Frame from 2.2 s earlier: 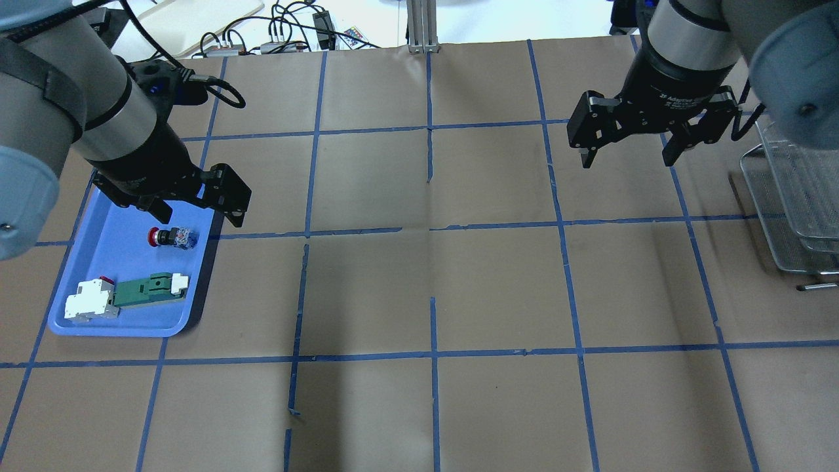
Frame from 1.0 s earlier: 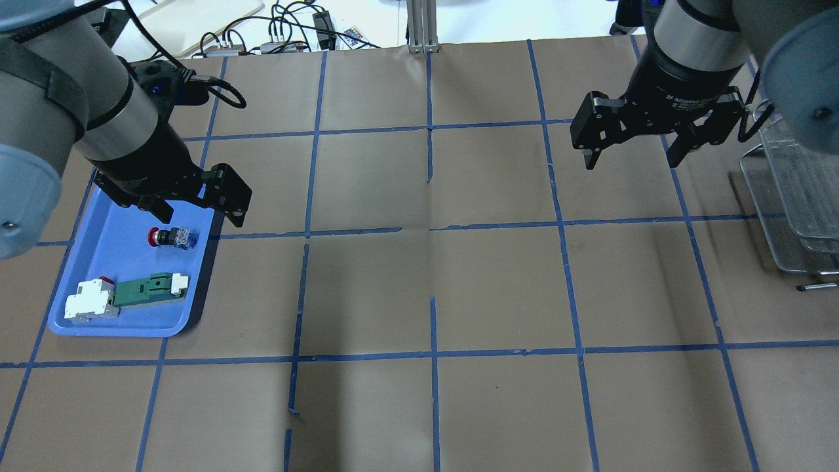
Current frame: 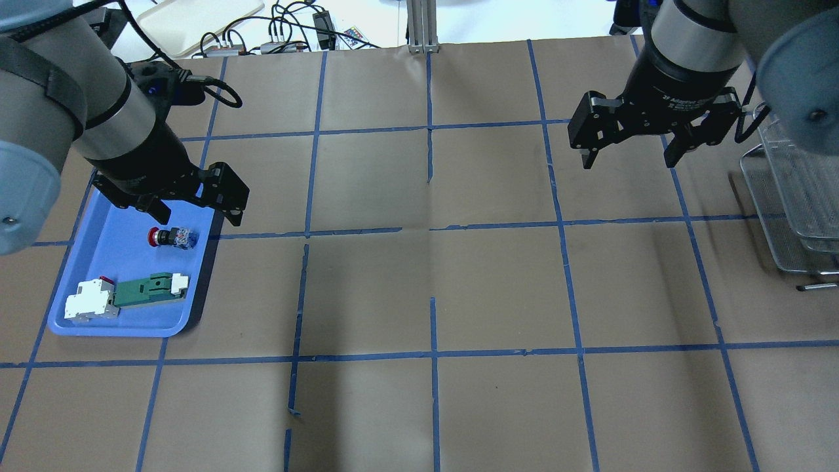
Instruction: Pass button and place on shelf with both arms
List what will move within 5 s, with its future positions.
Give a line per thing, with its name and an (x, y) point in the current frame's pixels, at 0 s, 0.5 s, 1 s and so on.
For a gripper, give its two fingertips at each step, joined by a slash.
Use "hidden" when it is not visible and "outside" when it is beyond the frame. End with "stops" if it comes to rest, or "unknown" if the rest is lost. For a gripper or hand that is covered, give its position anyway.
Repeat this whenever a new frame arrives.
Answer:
robot's left gripper: (170, 219)/(236, 220) (107, 215)/(173, 201) (17, 214)/(76, 184) (10, 215)/(54, 174) (58, 208)/(84, 164) (101, 220)/(119, 177) (117, 242)/(131, 200) (133, 250)/(143, 209) (145, 254)/(155, 213) (150, 256)/(159, 217) (155, 253)/(162, 223)

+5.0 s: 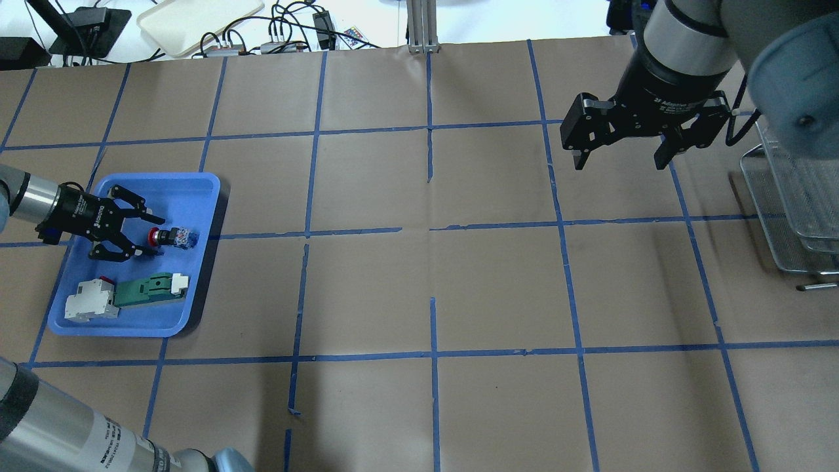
red push button: (172, 237) (172, 237) (170, 224) (195, 194) (284, 157) (384, 138) (455, 141) (493, 153) (513, 159) (522, 163) (524, 163)
robot's left gripper: (154, 253)/(162, 222) (159, 248)/(164, 230) (153, 237)/(158, 218) (176, 207)/(181, 187) (270, 169)/(272, 149) (373, 154)/(372, 133) (441, 164)/(437, 143) (477, 173)/(471, 150) (499, 182)/(493, 158) (507, 186)/(500, 162) (508, 186)/(501, 162)
robot's right gripper: (581, 163)/(656, 163) (581, 164)/(655, 163) (581, 164)/(656, 163) (583, 167)/(658, 167) (575, 173)/(649, 176) (553, 170)/(623, 168) (554, 186)/(609, 157) (549, 203)/(572, 151) (560, 203)/(555, 145) (561, 197)/(549, 141) (556, 196)/(546, 140)

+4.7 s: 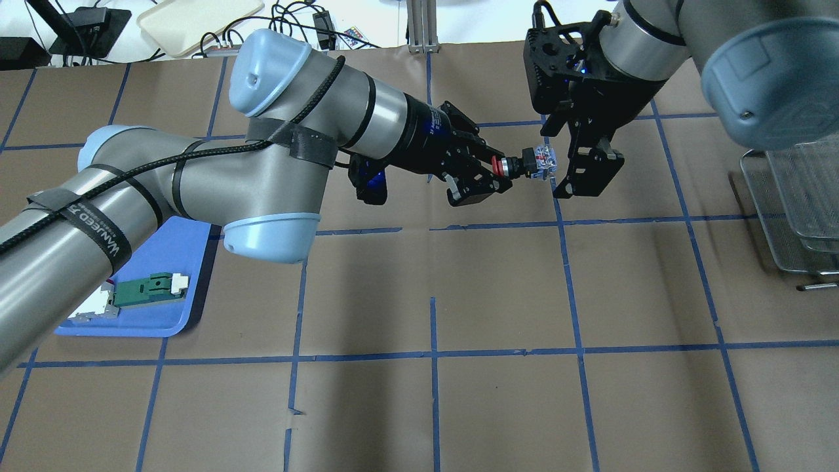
red push button: (523, 164) (524, 163) (524, 160) (523, 158) (523, 157) (523, 157) (556, 152) (653, 154) (776, 161) (820, 177) (829, 189)
robot's left gripper: (507, 186)/(501, 162) (508, 185)/(501, 161) (508, 183)/(501, 159) (509, 182)/(502, 157) (509, 180)/(502, 155) (510, 181)/(495, 140) (481, 172)/(463, 118) (359, 167)/(353, 113) (244, 185)/(269, 135) (162, 186)/(220, 157) (138, 196)/(207, 171)
robot's right gripper: (560, 195)/(548, 138) (555, 198)/(545, 142) (549, 193)/(541, 143) (541, 177)/(538, 153) (542, 175)/(537, 150) (541, 175)/(537, 150) (560, 173)/(556, 149) (683, 154)/(677, 130) (819, 163)/(808, 141) outside outside

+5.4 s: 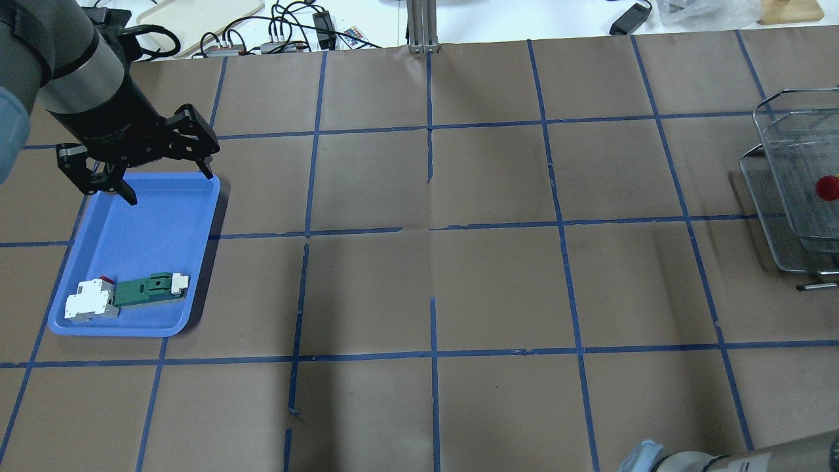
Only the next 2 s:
robot's left gripper: (138, 199)/(207, 176) (141, 204)/(213, 192) (153, 219)/(222, 209) (160, 220)/(228, 211) (166, 222)/(234, 212)
robot's right gripper: outside (801, 191)/(799, 145) (675, 184)/(707, 145) (593, 164)/(654, 146) (586, 157)/(656, 157)

